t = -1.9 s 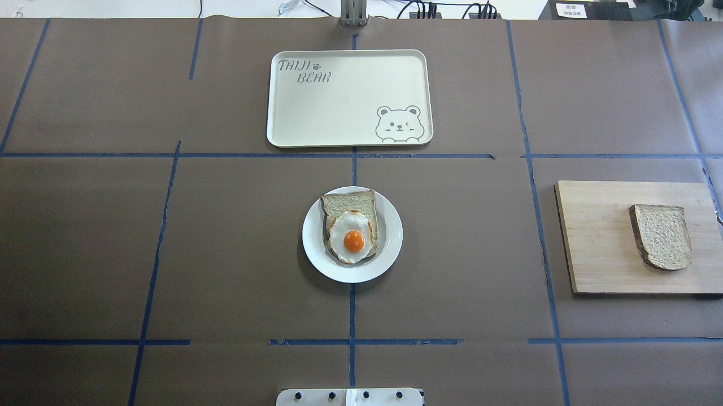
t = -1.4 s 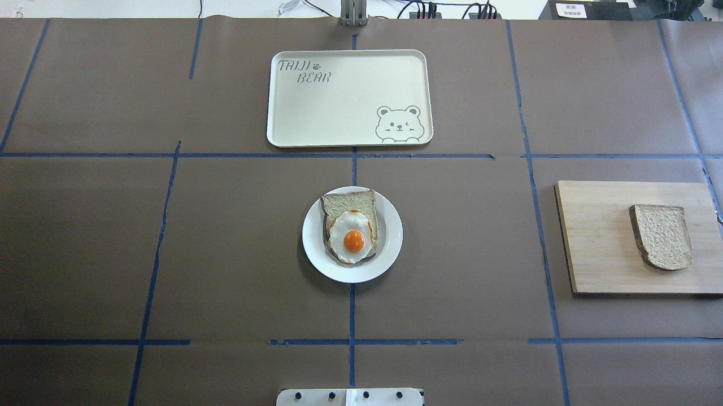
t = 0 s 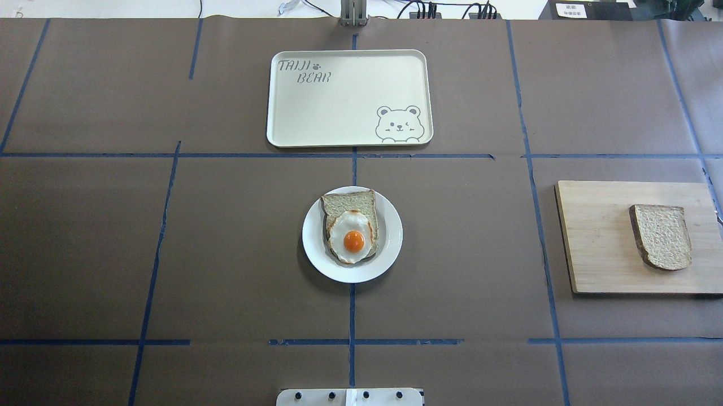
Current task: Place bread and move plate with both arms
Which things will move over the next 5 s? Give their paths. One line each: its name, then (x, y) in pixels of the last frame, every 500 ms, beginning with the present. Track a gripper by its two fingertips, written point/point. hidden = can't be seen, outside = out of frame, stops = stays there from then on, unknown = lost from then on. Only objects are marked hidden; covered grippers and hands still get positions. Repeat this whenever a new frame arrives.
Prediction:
robot's right gripper: outside outside outside outside outside (694, 226)/outside (679, 227)/(713, 230) (674, 232)/(706, 234) (673, 235)/(698, 237) (674, 236)/(693, 237) (681, 237)/(684, 237)

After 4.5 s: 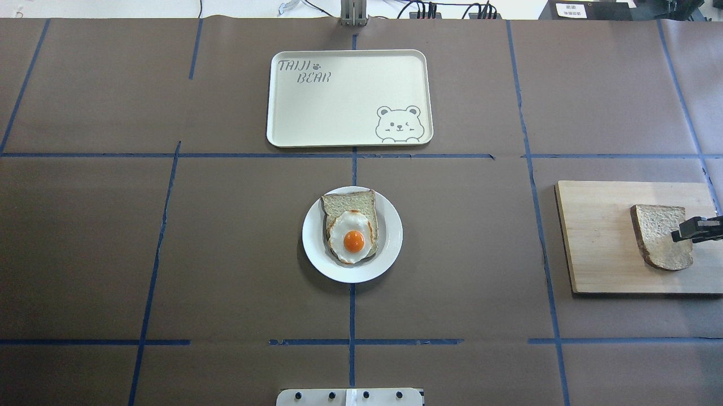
plain bread slice: (662, 237) (655, 237) (648, 237) (612, 219) (544, 184) (477, 148) (427, 174) (377, 200) (351, 218) (351, 226) (352, 229)
robot's right gripper: (674, 236)/(693, 237) (681, 237)/(684, 237) (677, 235)/(679, 235) (659, 228)/(661, 228) (611, 184)/(612, 185) (503, 148)/(504, 148) (383, 194)/(384, 194) (371, 208)/(372, 209) (375, 215)/(376, 215) (375, 225)/(376, 225) (375, 227)/(380, 227)

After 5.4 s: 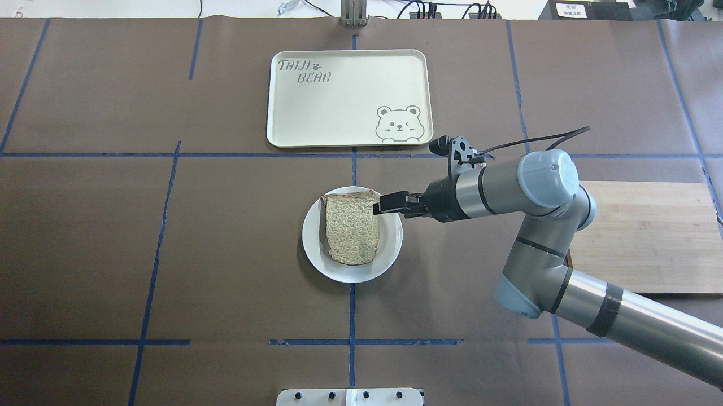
robot's left gripper: outside outside outside (27, 145)/(65, 135) (91, 151)/(122, 134) (172, 160)/(196, 136) (222, 181)/(240, 158) (266, 221)/(281, 205) (289, 237)/(301, 225) (300, 243)/(313, 232) (310, 248)/(321, 238)
robot's right gripper: (377, 209)/(403, 212) (418, 161)/(451, 167) (470, 137)/(505, 139) (530, 127)/(569, 124) (608, 134)/(652, 122) (642, 134)/(687, 127) (642, 133)/(688, 126) (643, 137)/(687, 130) (644, 138)/(689, 132) (646, 140)/(690, 134) (648, 143)/(692, 137)

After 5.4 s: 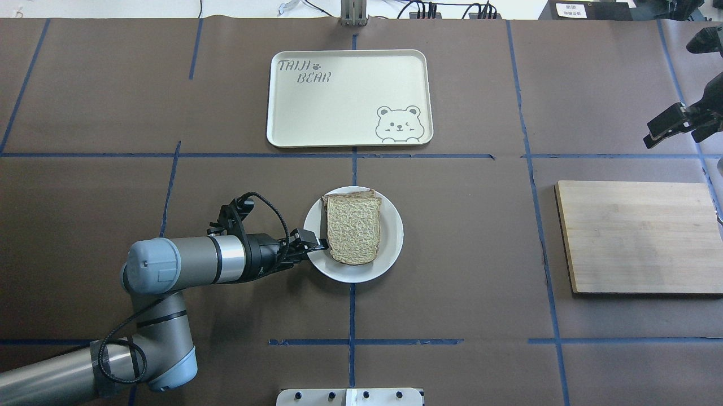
plain bread slice: (354, 230) (355, 229) (358, 228) (363, 224) (368, 216) (362, 166) (355, 116) (348, 72) (344, 66) (343, 73) (343, 79)
round white plate: (354, 235) (355, 234) (357, 233) (361, 230) (364, 223) (360, 174) (355, 126) (347, 82) (341, 75) (341, 82) (341, 88)
bread slice with fried egg: (351, 227) (353, 226) (355, 225) (360, 222) (363, 215) (356, 167) (349, 120) (341, 77) (337, 71) (337, 78) (337, 83)
robot's left gripper: (318, 252)/(328, 243) (320, 252)/(329, 244) (323, 251)/(332, 244) (331, 247)/(333, 246) (335, 241)/(336, 239) (339, 208)/(340, 206) (342, 155)/(343, 153) (331, 105)/(332, 103) (331, 97)/(331, 95) (332, 108)/(334, 100) (307, 130)/(316, 95)
robot's right gripper: (648, 144)/(692, 138) (648, 144)/(692, 138) (648, 144)/(693, 138) (649, 144)/(693, 139) (649, 144)/(694, 138) (653, 141)/(698, 136) (656, 142)/(702, 137) (663, 138)/(709, 133) stops

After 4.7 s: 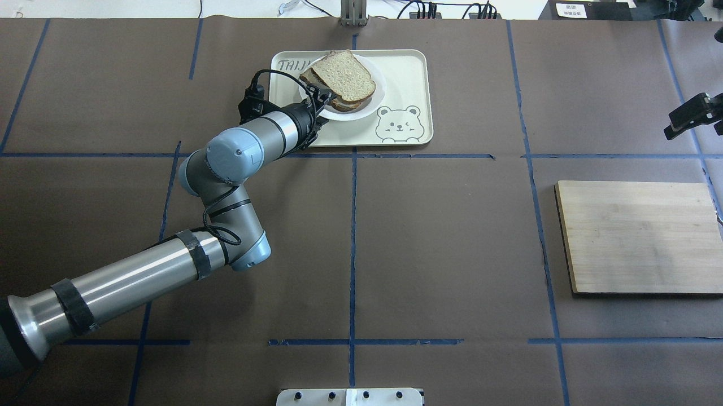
robot's left gripper: (326, 116)/(332, 95) (286, 127)/(297, 91) (174, 112)/(199, 80) (13, 105)/(50, 86) outside outside outside outside outside stops
robot's right gripper: (669, 135)/(715, 131) (669, 136)/(715, 132) (685, 139)/outside outside outside outside outside outside outside outside outside

